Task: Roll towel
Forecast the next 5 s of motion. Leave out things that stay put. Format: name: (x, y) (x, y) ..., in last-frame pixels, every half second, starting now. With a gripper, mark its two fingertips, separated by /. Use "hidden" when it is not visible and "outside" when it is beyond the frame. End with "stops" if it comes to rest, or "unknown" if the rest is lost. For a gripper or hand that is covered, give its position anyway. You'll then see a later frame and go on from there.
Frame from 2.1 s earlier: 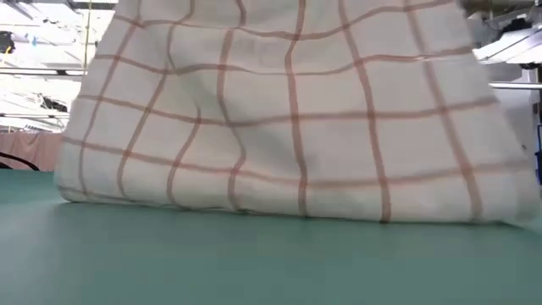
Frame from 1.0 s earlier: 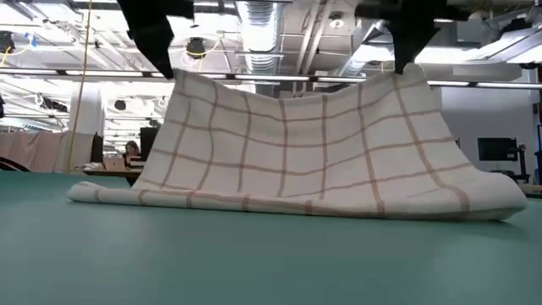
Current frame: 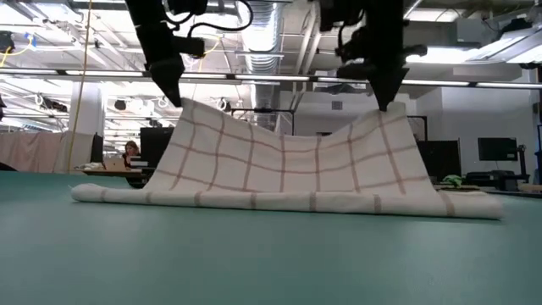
white checkered towel: (290, 169) (291, 175) (293, 174) (293, 174) (293, 180) (293, 186) (293, 191) (298, 191) (298, 195) (298, 200) (298, 200)
robot's left gripper: (179, 106)/(179, 106) (186, 118)/(186, 118) (203, 105)/(203, 105) (200, 109)/(200, 109) (202, 123)/(202, 123) (202, 126)/(202, 126) (204, 157)/(204, 157) (209, 156)/(209, 156) (212, 153)/(213, 153) (212, 151)/(215, 153) (223, 131)/(223, 125)
robot's right gripper: (384, 118)/(384, 118) (396, 123)/(396, 123) (400, 126)/(400, 126) (400, 128)/(400, 128) (408, 136)/(408, 136) (405, 163)/(405, 163) (401, 166)/(401, 166) (409, 181)/(410, 180) (404, 182)/(408, 178) (401, 186)/(411, 177) (363, 176)/(373, 171)

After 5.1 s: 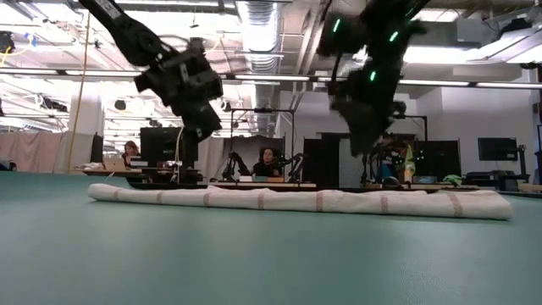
white checkered towel: (298, 200) (298, 200) (298, 200) (298, 200) (298, 200) (300, 201) (300, 201) (300, 201) (300, 201) (308, 201) (317, 201)
robot's left gripper: (220, 124)/(220, 120) (194, 127)/(194, 127) (174, 158)/(174, 158) (144, 192)/(144, 192) (150, 186)/(150, 186) (198, 120)/(198, 120) (259, 136)/(259, 136) (281, 188)/(281, 188) (280, 192)/(280, 192) (279, 194)/(279, 194) (274, 201)/(274, 201)
robot's right gripper: (350, 161)/(360, 158) (386, 178)/(391, 179) (414, 233)/(418, 233) (423, 243)/(428, 243) (409, 210)/(414, 211) (409, 159)/(411, 163) (433, 177)/(434, 182) (486, 203)/(481, 202) (540, 228)/(534, 227) (457, 182)/(458, 182) (518, 250)/(517, 245)

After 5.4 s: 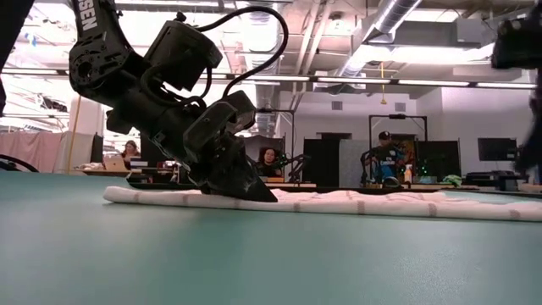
white checkered towel: (324, 202) (324, 202) (324, 202) (324, 202) (324, 202) (324, 201) (324, 201) (324, 200) (303, 194) (271, 176) (247, 171)
robot's left gripper: (274, 201)/(274, 201) (274, 201)/(274, 201) (273, 203)/(273, 203) (273, 200)/(273, 200) (209, 137)/(209, 137) (145, 151)/(145, 151) (123, 190)/(123, 190) (114, 208)/(114, 208) (126, 195)/(126, 195) (131, 189)/(131, 189) (134, 185)/(134, 185)
robot's right gripper: (519, 180)/(518, 180) (538, 188)/(513, 186) outside outside outside outside outside (532, 189)/(531, 188) (379, 127)/(378, 127) (279, 71)/(279, 71) (212, 69)/(212, 69)

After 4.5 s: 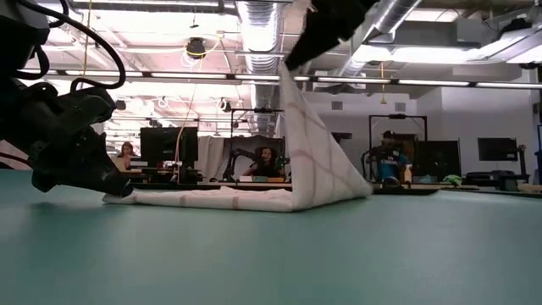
white checkered towel: (271, 176) (247, 171) (231, 167) (229, 167) (236, 167) (232, 166) (220, 163) (219, 165) (210, 169) (196, 173) (182, 176)
robot's left gripper: (131, 189)/(131, 189) (134, 185)/(134, 185) (144, 174)/(144, 174) (174, 191)/(174, 191) (244, 206)/(244, 206) (202, 153)/(202, 153) (101, 138)/(101, 138) (116, 212)/(116, 212) (202, 222)/(202, 222) (140, 127)/(140, 127) (28, 191)/(28, 191)
robot's right gripper: (279, 71)/(279, 71) (212, 69)/(212, 69) (163, 80)/(164, 80) (188, 62)/(188, 62) (193, 71)/(193, 71) (198, 75)/(198, 75) (170, 39)/(170, 39) (171, 41)/(171, 41) (153, 27)/(153, 27) (150, 48)/(150, 48) (143, 37)/(143, 37)

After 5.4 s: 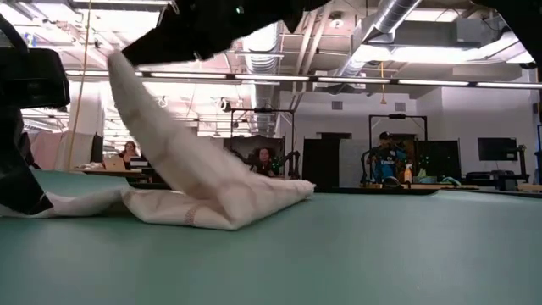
white checkered towel: (171, 180) (165, 180) (159, 191) (156, 194) (154, 196) stops
robot's left gripper: (26, 226)/(26, 226) (25, 225)/(25, 225) (35, 221)/(35, 221) (42, 218)/(42, 218) (38, 214)/(38, 214) (24, 138)/(24, 138) outside (49, 109)/(49, 109) (95, 78)/(95, 78) outside (14, 99)/outside
robot's right gripper: (114, 53)/(114, 53) (79, 63)/(79, 63) (54, 106)/(54, 106) (38, 128)/(38, 128) (32, 144)/(32, 144) (31, 142)/(35, 141) (29, 148)/(41, 148) (69, 108)/(79, 114) (208, 131)/(195, 147) (182, 120)/(201, 135) (183, 117)/(208, 133)

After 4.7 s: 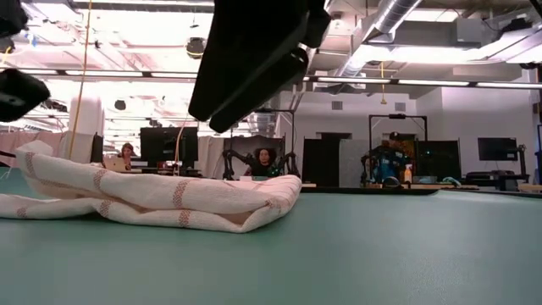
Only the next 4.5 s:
robot's left gripper: outside (46, 119)/(4, 116) (56, 142)/(12, 148) (46, 145)/outside (30, 155)/outside (8, 164)/outside (16, 139)/outside (18, 142)/outside (29, 208)/outside (12, 223)/outside

